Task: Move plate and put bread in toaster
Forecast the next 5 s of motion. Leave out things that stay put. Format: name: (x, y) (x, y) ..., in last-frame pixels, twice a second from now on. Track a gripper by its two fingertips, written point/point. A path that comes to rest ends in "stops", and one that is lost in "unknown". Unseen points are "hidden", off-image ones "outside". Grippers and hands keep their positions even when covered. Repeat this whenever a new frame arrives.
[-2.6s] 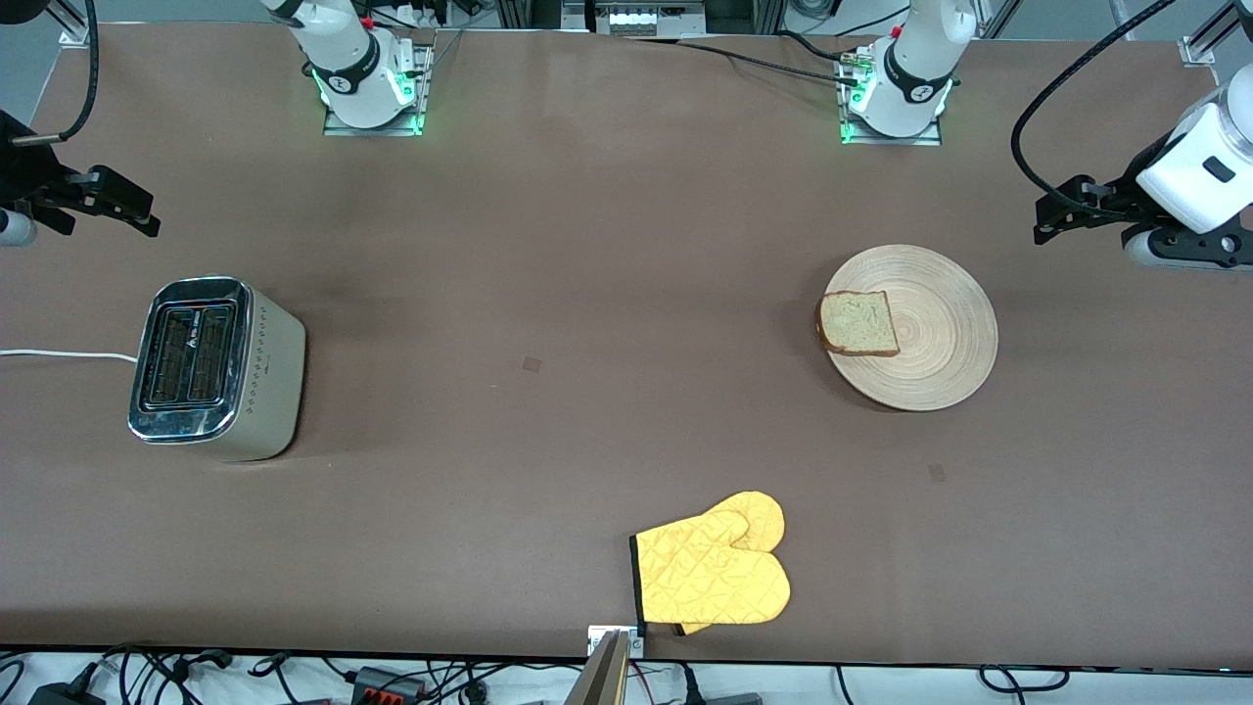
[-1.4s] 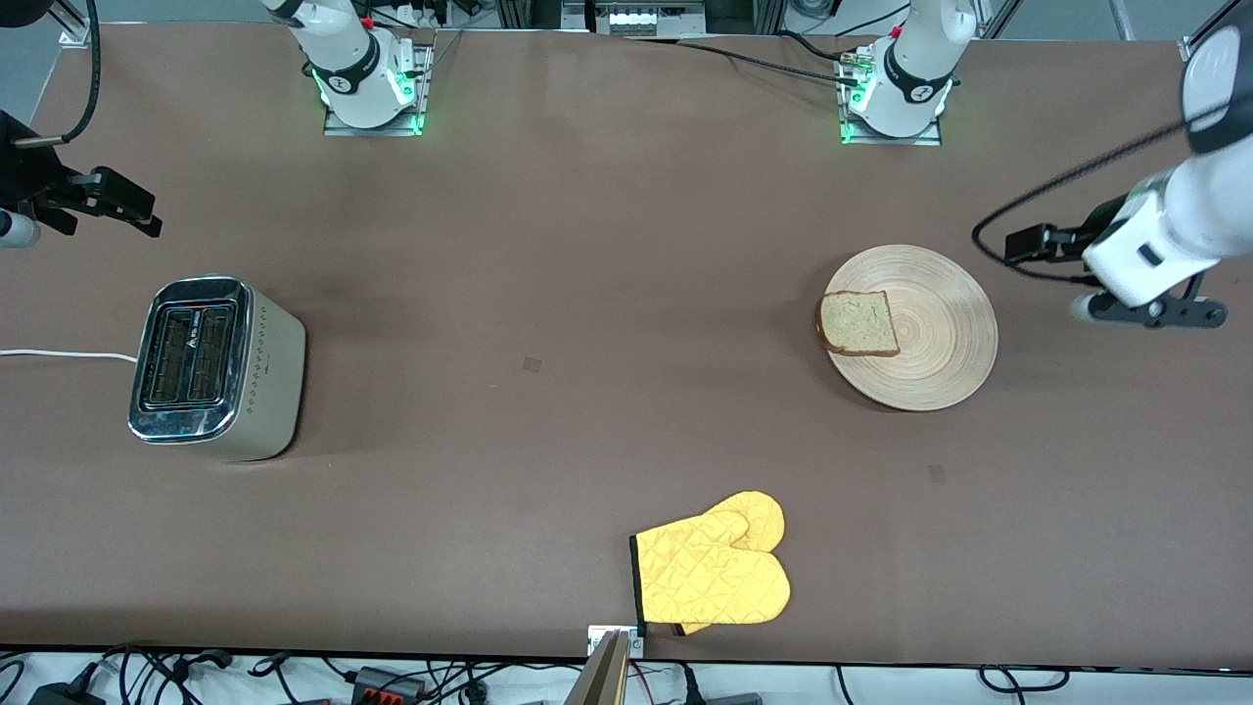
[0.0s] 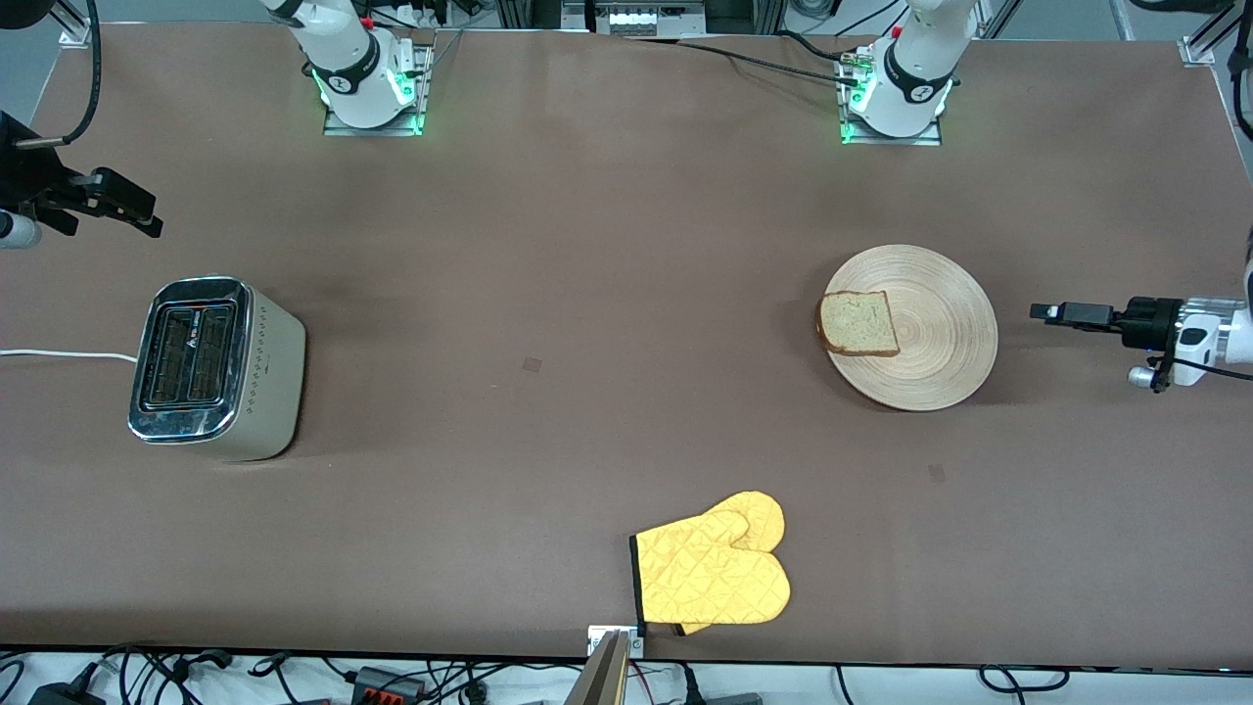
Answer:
round wooden plate: (908, 327) (908, 327) (908, 327) (908, 326) (906, 323) (847, 335) (744, 339) (644, 341) stops
slice of bread: (858, 323) (858, 323) (858, 323) (857, 322) (854, 319) (793, 328) (691, 335) (593, 340) stops
robot's left gripper: (1032, 310)/(1046, 317) (1001, 328)/(1008, 338) (977, 327)/(982, 340) (962, 330)/(964, 333) (965, 326)/(965, 328) (915, 338)/(915, 340) (782, 369)/(783, 370) (704, 338)/(706, 340) (700, 337)/(705, 340) (741, 328)/(760, 352) (838, 314)/(862, 352)
robot's right gripper: (78, 229)/(155, 231) (78, 229)/(155, 231) (79, 232)/(156, 234) (86, 238)/(161, 240) (86, 239)/(161, 241) (110, 248)/(184, 248) (197, 290)/(266, 282) (305, 323)/(365, 310) (361, 332)/(413, 323) (432, 336)/(478, 331) (499, 339)/(542, 337)

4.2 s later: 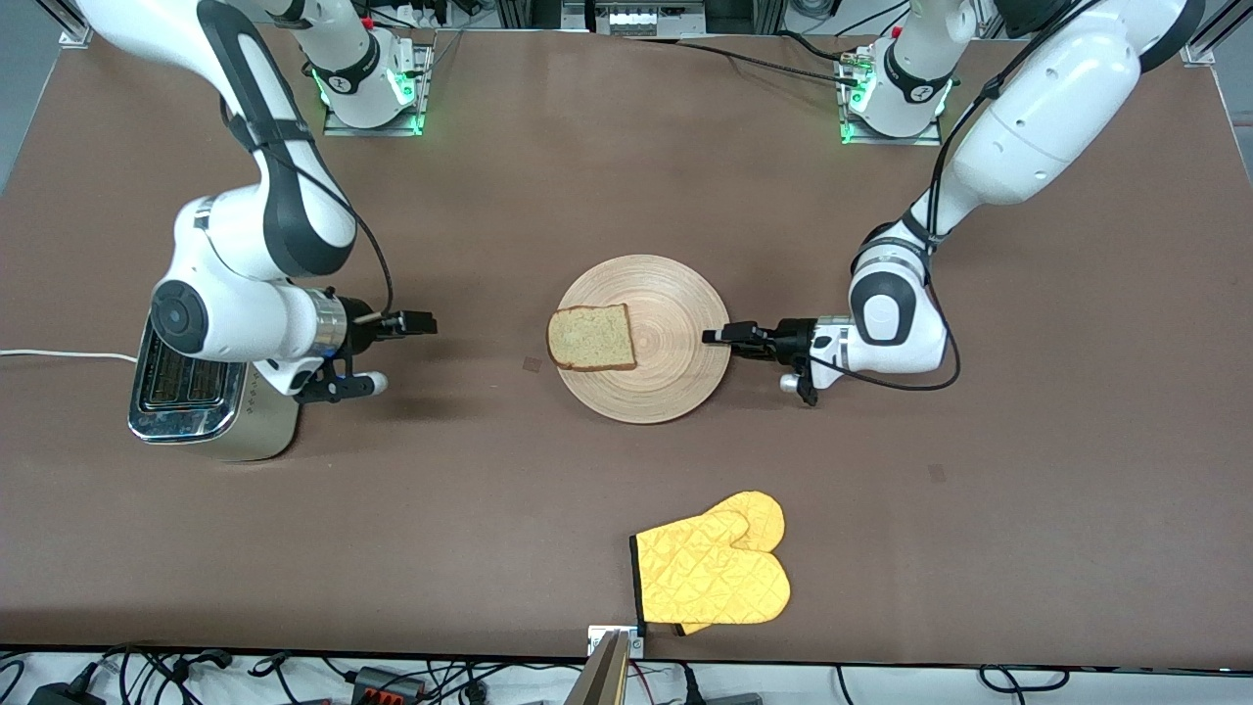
slice of bread: (591, 337) (591, 337) (591, 337) (591, 337) (591, 337) (592, 339) (568, 346) (444, 342) (274, 329) (181, 326) (162, 332)
robot's left gripper: (703, 338)/(711, 345) (769, 322)/(790, 353) (871, 311)/(902, 349) (922, 314)/(972, 343) (966, 277)/(1037, 299) (1033, 272)/(1112, 274) stops
robot's right gripper: (381, 334)/(430, 327) (457, 340)/(503, 334) (506, 339)/(549, 337) (525, 344)/(555, 342) (535, 343)/(560, 341) (547, 345)/(554, 344) (550, 350)/(554, 349) (387, 338)/(391, 338) (226, 321)/(230, 321) (104, 309)/(110, 309) (115, 330)/(120, 330)

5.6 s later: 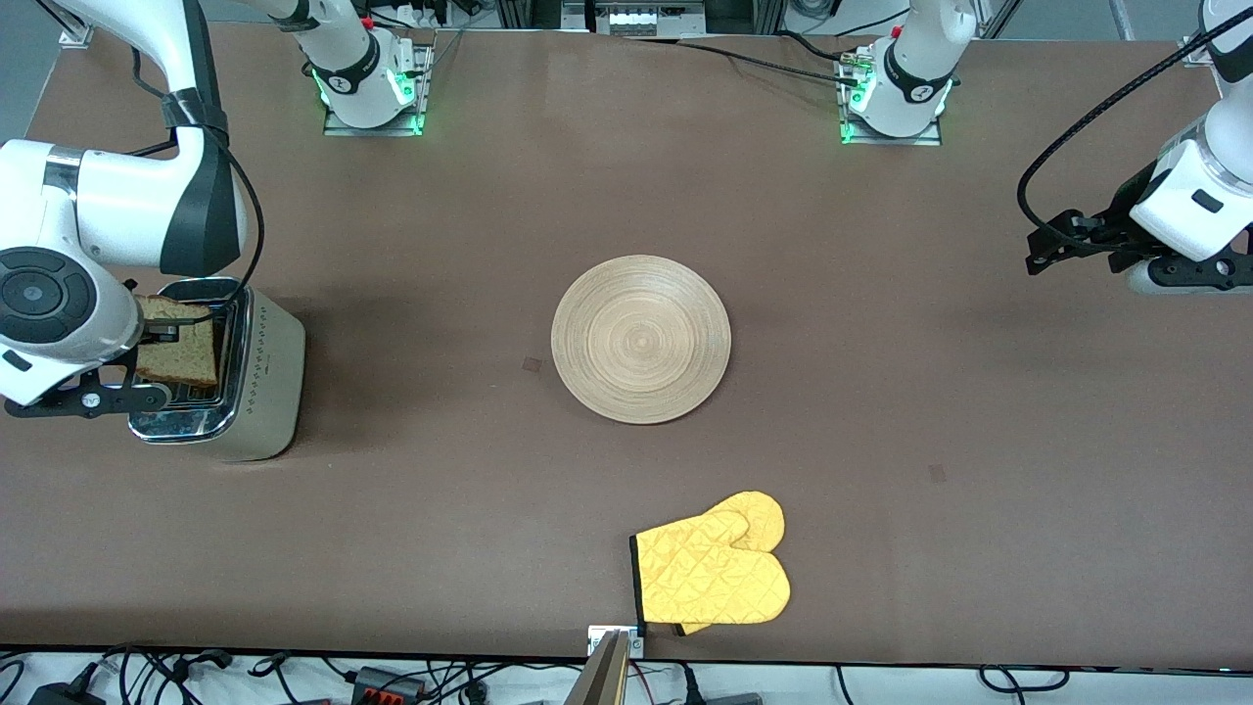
slice of bread: (172, 341) (170, 335) (170, 333) (174, 338) (177, 344) (187, 351) stops
robot's left gripper: (1032, 267)/(1108, 266) (1032, 267)/(1107, 266) (1032, 267)/(1107, 266) (1032, 267)/(1107, 266) (1031, 267)/(1107, 266) (1022, 266)/(1098, 266) (1022, 266)/(1098, 266) (1023, 265)/(1099, 265) (1013, 248)/(1089, 250) (999, 241)/(1076, 244) (1008, 249)/(1086, 251)
robot's right gripper: (118, 335)/(123, 336) (115, 328)/(121, 328) (116, 324)/(122, 325) (116, 325)/(121, 325) (118, 337)/(124, 337) (128, 346)/(133, 347) (153, 342)/(162, 343) (134, 337)/(201, 344) (146, 319)/(222, 326) (147, 302)/(220, 310) (105, 305)/(175, 313)

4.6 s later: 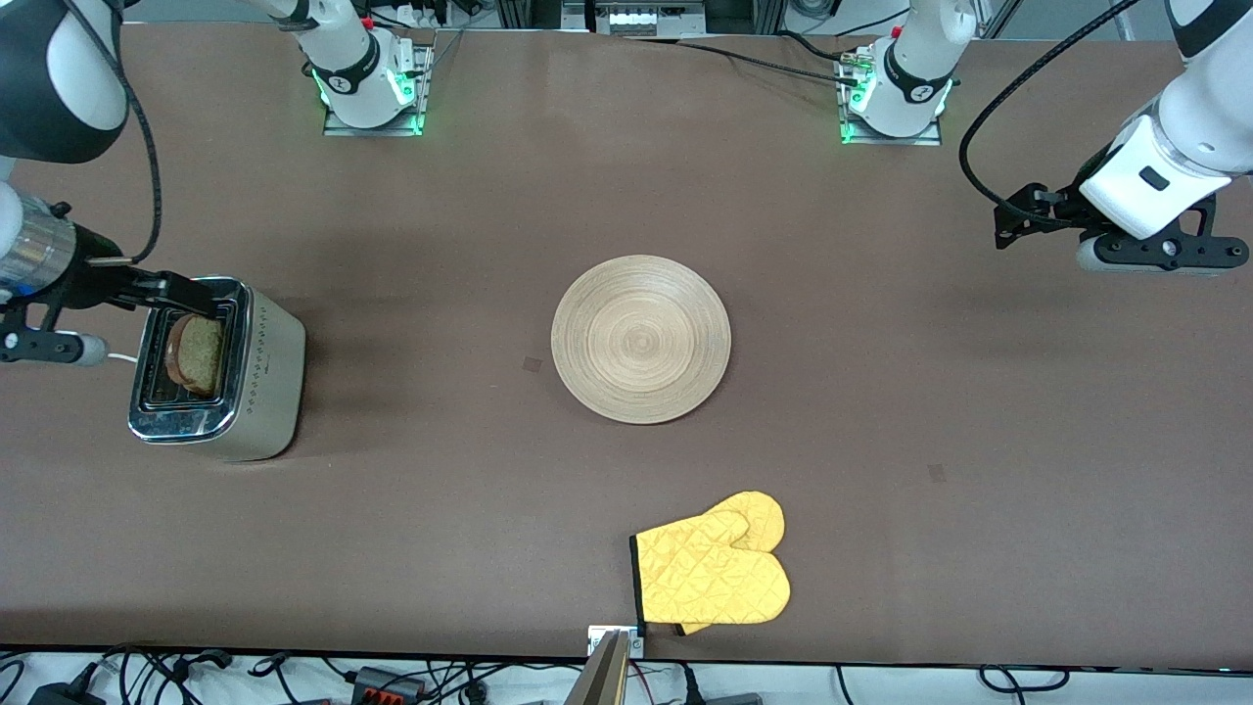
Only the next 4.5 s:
robot's left gripper: (1001, 241)/(1078, 244) (1008, 255)/(1085, 257) (1037, 271)/(1113, 269) (1058, 276)/(1133, 271) (1053, 272)/(1129, 269) (1056, 269)/(1133, 265) (1062, 267)/(1138, 262) (1068, 255)/(1146, 250) (1063, 259)/(1139, 254) (1059, 256)/(1135, 252)
robot's right gripper: (135, 302)/(208, 310) (86, 304)/(156, 313) (76, 284)/(152, 290) (75, 239)/(152, 244) (70, 240)/(149, 244) (79, 241)/(155, 246) stops

